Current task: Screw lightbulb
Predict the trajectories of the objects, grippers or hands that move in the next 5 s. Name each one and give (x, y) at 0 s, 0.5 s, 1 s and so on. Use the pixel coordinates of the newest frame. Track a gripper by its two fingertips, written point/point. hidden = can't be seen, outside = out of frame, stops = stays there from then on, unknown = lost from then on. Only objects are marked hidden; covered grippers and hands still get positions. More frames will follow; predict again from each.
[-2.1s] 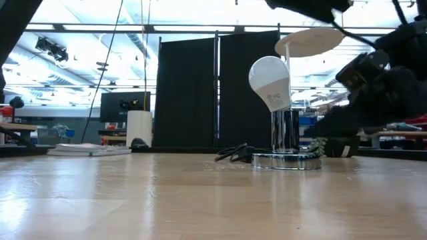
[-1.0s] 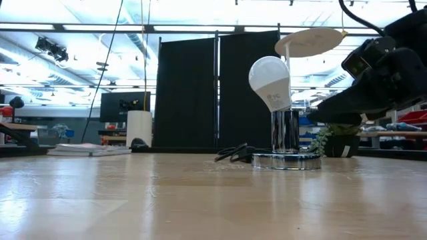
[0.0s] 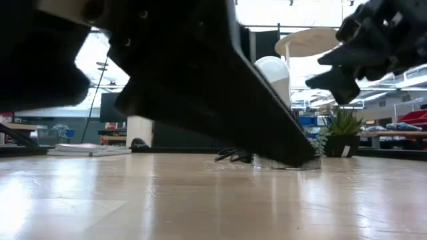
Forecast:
white light bulb: (272, 85) (272, 85) (272, 85) (272, 85) (272, 85) (272, 85) (275, 85) (280, 83) (282, 83) (284, 83) (294, 85)
robot's left gripper: (303, 136)/(312, 157) (241, 114)/(252, 107) (247, 109)/(267, 103) (251, 105)/(270, 101) (252, 102)/(267, 101) (257, 103)/(268, 101) (261, 95)/(271, 93) (262, 91)/(272, 88) (263, 88)/(273, 84) stops
robot's right gripper: (317, 63)/(306, 83) (315, 44)/(307, 60) (306, 23)/(294, 38) (303, 31)/(285, 42) (293, 28)/(276, 40) (294, 30)/(276, 43) (295, 27)/(278, 43) (296, 26)/(279, 43) (293, 37)/(278, 54) (297, 73)/(274, 83) (295, 81)/(272, 92)

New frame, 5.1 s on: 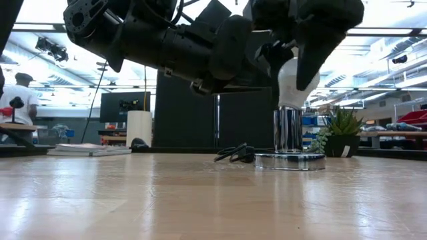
white light bulb: (297, 85) (298, 85) (296, 85) (294, 67) (304, 62) (296, 60) (290, 59) (290, 58) (291, 59) (302, 63) (305, 71)
chrome lamp base with cord: (290, 144) (290, 144) (284, 144) (282, 144) (283, 144) (288, 144) (286, 143) (289, 143) (296, 144) stops
robot's left gripper: (263, 87)/(273, 84) (263, 89)/(273, 86) (262, 107)/(271, 104) (254, 115)/(270, 109) (264, 122)/(283, 120) (279, 121)/(300, 122) (281, 127)/(296, 126) (279, 126)/(301, 122) (298, 131)/(319, 129) stops
robot's right gripper: (301, 88)/(276, 97) (302, 103)/(284, 109) (294, 103)/(278, 107) (294, 79)/(277, 86) (313, 74)/(294, 82) (298, 73)/(281, 81) (286, 71)/(273, 80) (287, 70)/(274, 80) (291, 75)/(279, 84) (306, 75)/(292, 86) (305, 79)/(292, 89)

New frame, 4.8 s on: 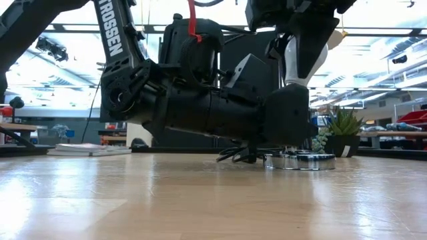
white light bulb: (304, 65) (308, 79) (309, 89) (300, 86) (295, 84) (296, 83) (297, 84) (299, 85) (298, 85) (295, 85) (292, 85)
robot's right gripper: (303, 75)/(290, 86) (309, 91)/(295, 99) (310, 100)/(297, 109) (283, 94)/(273, 105) (289, 94)/(277, 105) (302, 94)/(282, 104) (301, 101)/(280, 108) (294, 99)/(277, 104) (298, 99)/(275, 103) (278, 96)/(278, 103) (269, 108)/(281, 114)

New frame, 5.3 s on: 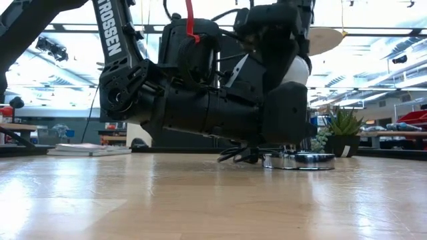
white light bulb: (290, 85) (287, 85) (285, 85) (287, 83) (284, 84) (282, 84) (281, 83) (278, 83) (282, 82) stops
robot's left gripper: (298, 133)/(315, 131) (298, 133)/(314, 132) (299, 133)/(315, 132) (298, 133)/(315, 132) (299, 133)/(315, 132) (299, 130)/(316, 130) (298, 125)/(322, 127) (283, 122)/(303, 125) (288, 116)/(308, 118) (264, 105)/(279, 106) (260, 97)/(270, 95)
robot's right gripper: (269, 94)/(279, 103) (270, 81)/(278, 95) (281, 66)/(280, 83) (282, 86)/(279, 96) (291, 95)/(287, 99) (282, 89)/(277, 96) (281, 89)/(276, 96) (281, 89)/(276, 96) (284, 89)/(278, 96) (287, 85)/(281, 93) (296, 75)/(286, 86)

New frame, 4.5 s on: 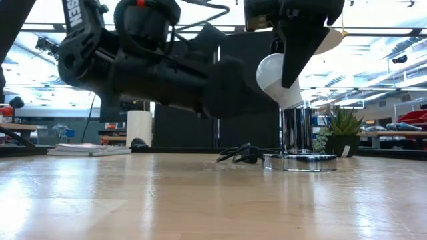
white light bulb: (282, 83) (282, 81) (291, 79) (297, 80) (311, 82) (310, 81) (308, 81) (305, 82) (305, 82) (306, 83) (305, 76)
robot's left gripper: (264, 105)/(279, 106) (260, 97)/(270, 95) (271, 86)/(278, 83) (276, 79)/(283, 75) (276, 87)/(284, 84) (276, 88)/(284, 85) (276, 88)/(284, 85) (276, 88)/(284, 85) (277, 88)/(284, 85) (274, 105)/(281, 104) (268, 121)/(276, 119)
robot's right gripper: (287, 85)/(281, 93) (296, 75)/(286, 86) (299, 76)/(291, 87) (303, 79)/(296, 88) (303, 80)/(296, 89) (300, 76)/(290, 81) (302, 99)/(292, 98) (297, 106)/(288, 103) (296, 104)/(289, 103) (297, 104)/(289, 104) (293, 90)/(284, 93)

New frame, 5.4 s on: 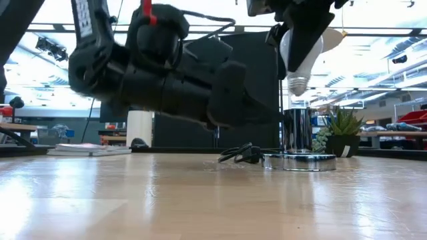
white light bulb: (300, 59) (302, 57) (299, 66) (300, 71) (308, 67) (310, 63) (310, 63) (310, 66) (310, 68) (312, 70) (313, 73)
chrome lamp base with cord: (299, 144) (299, 144) (303, 144) (309, 144) (316, 143) (322, 137) (322, 134) (320, 133) (318, 132) (316, 133) (314, 135)
robot's left gripper: (275, 119)/(284, 118) (283, 125)/(295, 122) (292, 129)/(312, 127) (308, 142)/(326, 142) (318, 142)/(333, 143) (325, 135)/(338, 134) (326, 128)/(339, 127) (324, 127)/(338, 126) (319, 126)/(334, 121) (317, 126)/(332, 121) (314, 130)/(329, 126)
robot's right gripper: (293, 69)/(283, 77) (293, 65)/(283, 76) (289, 74)/(279, 83) (292, 82)/(280, 90) (312, 78)/(284, 86) (318, 75)/(281, 81) (324, 79)/(284, 84) (316, 86)/(285, 90) (301, 88)/(288, 92) (298, 89)/(298, 93) (292, 90)/(307, 98)

